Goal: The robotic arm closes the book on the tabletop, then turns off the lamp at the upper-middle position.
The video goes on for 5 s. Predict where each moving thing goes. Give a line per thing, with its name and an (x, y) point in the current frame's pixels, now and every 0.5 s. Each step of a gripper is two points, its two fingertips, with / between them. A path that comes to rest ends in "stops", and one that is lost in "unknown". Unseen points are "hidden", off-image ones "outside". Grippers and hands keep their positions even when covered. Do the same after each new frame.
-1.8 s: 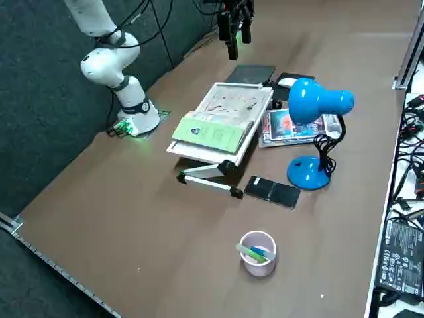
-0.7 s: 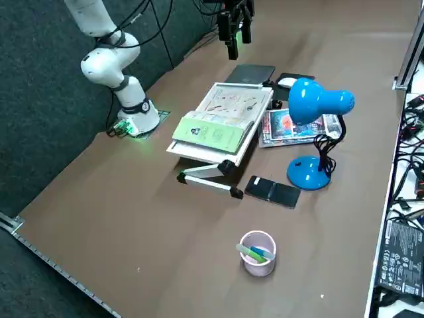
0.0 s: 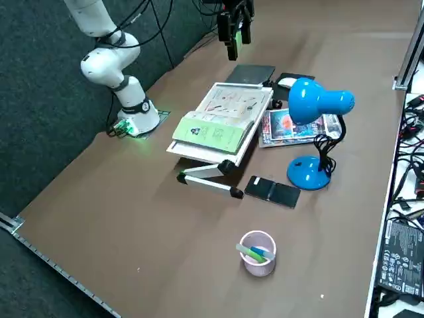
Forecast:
gripper: (232, 59)/(246, 44) (224, 63)/(239, 47) (207, 75)/(223, 56) (191, 99)/(205, 73) (190, 119)/(201, 91) (196, 138)/(204, 111) (198, 149)/(206, 122) (198, 152)/(204, 127) (201, 153)/(207, 128) (202, 152)/(208, 127) (204, 150)/(210, 125)

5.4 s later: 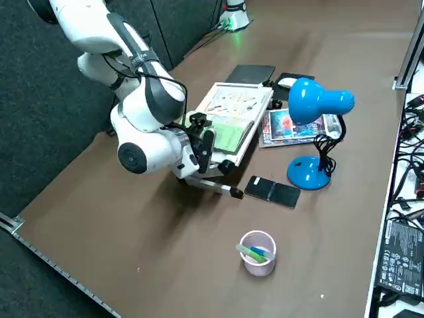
colorful paperback book: (222, 117) (222, 115) (223, 113) (224, 108) (224, 104) (226, 101) (227, 98) (230, 99) (233, 101) stops
gripper: (204, 148)/(209, 123) (204, 143)/(208, 119) (203, 139)/(207, 114) (204, 133)/(208, 107) (210, 119)/(215, 92) (224, 100)/(231, 74) (233, 91)/(241, 66) (241, 85)/(250, 61) (247, 90)/(257, 70) (244, 85)/(257, 67) (238, 87)/(250, 73)

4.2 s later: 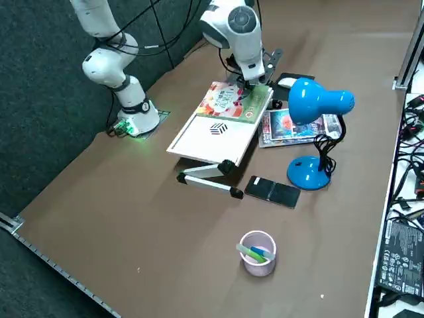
gripper: (246, 88)/(257, 69) (241, 83)/(254, 67) (237, 91)/(244, 83) (241, 95)/(242, 94) (246, 83)/(247, 82) (252, 84)/(253, 83) (261, 84)/(261, 84) (270, 88)/(270, 88) (278, 92)/(278, 92) (289, 103)/(289, 103) (293, 125)/(293, 125)

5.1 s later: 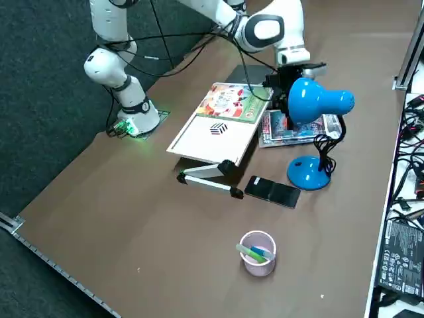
gripper: (292, 128)/(293, 128) (294, 141)/(295, 141) (297, 149)/(297, 149) (300, 153)/(300, 153) (302, 156)/(302, 156) (303, 159)/(304, 159) stops

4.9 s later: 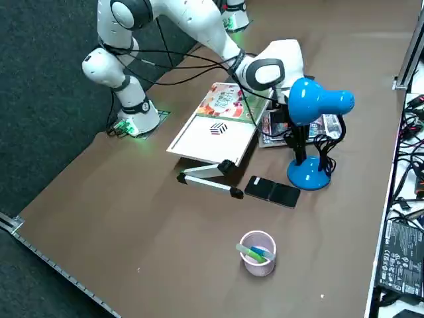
gripper: (302, 159)/(302, 159) (300, 158)/(300, 158) (300, 159)/(300, 159) (299, 160)/(299, 160) (300, 160)/(300, 160) (300, 160)/(300, 160) (296, 160)/(296, 160) (294, 159)/(294, 159) (295, 155)/(295, 155) (293, 148)/(293, 148) (291, 133)/(296, 128)

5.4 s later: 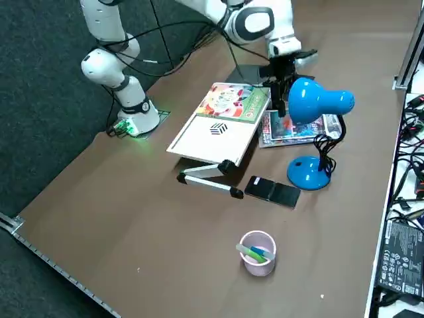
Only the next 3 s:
gripper: (282, 116)/(294, 108) (265, 90)/(278, 80) (248, 65)/(262, 55) (232, 55)/(247, 44) (209, 47)/(227, 33) (208, 50)/(227, 36) (212, 48)/(230, 34)

